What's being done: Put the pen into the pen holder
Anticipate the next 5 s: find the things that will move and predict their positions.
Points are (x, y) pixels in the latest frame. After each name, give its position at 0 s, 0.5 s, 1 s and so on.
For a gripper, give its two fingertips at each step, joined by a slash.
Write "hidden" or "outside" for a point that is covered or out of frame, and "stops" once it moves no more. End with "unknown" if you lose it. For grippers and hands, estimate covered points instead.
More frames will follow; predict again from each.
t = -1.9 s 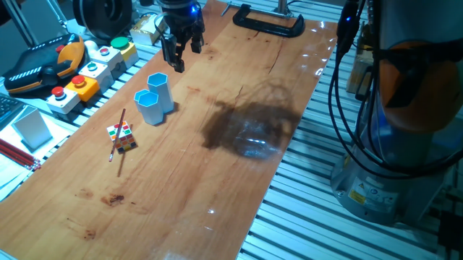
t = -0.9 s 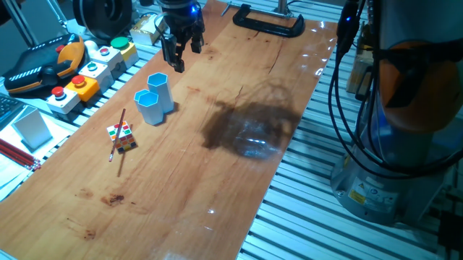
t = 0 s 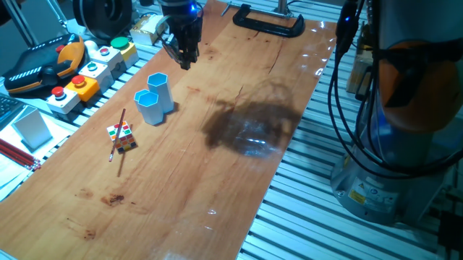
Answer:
gripper: (186, 68)/(192, 62) (186, 71)/(186, 70) (179, 81)/(179, 81) (173, 93)/(173, 93) (170, 99)/(170, 99) (169, 101)/(169, 101) (169, 102)/(169, 102) (169, 102)/(169, 102) (169, 102)/(169, 102) (157, 105)/(157, 104) (144, 117)/(144, 116)

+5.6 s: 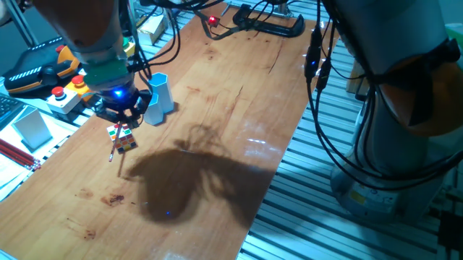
gripper: (133, 124)/(133, 124) (129, 127)/(129, 127) (130, 126)/(131, 126) (130, 126)/(131, 126) (126, 128)/(126, 128) (108, 135)/(122, 133) (104, 138)/(119, 136) (102, 140)/(117, 139) (104, 143)/(118, 141) stops

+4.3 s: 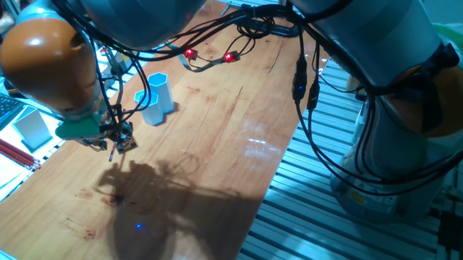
red pencil: (117, 135) (117, 135) (117, 135) (117, 135) (117, 135) (116, 133) (115, 121) (117, 111) (121, 107) (125, 106) (129, 105)
gripper: (105, 144)/(119, 143) (106, 145)/(119, 143) (107, 145)/(120, 144) (108, 146)/(119, 145) (109, 146)/(119, 145) (113, 145)/(115, 145) (113, 131)/(115, 131) (115, 120)/(117, 120) (115, 117)/(118, 117) (118, 115)/(120, 115) (123, 112)/(125, 112)

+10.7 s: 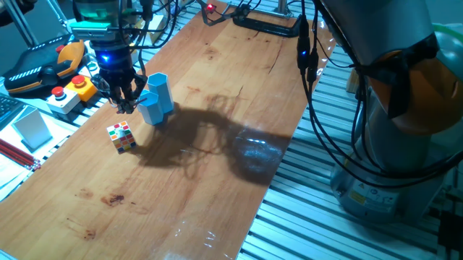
red pencil: (132, 105) (132, 105) (131, 104) (133, 100) (135, 100) (135, 100) (135, 99) (136, 99) (134, 93) (133, 89) (133, 86)
gripper: (125, 110)/(127, 111) (125, 110)/(128, 110) (126, 109)/(128, 109) (128, 103)/(130, 103) (128, 103)/(130, 103) (128, 103)/(130, 103) (128, 102)/(130, 103) (128, 103)/(130, 103) (124, 95)/(126, 95) (123, 91)/(125, 92) (123, 87)/(125, 87)

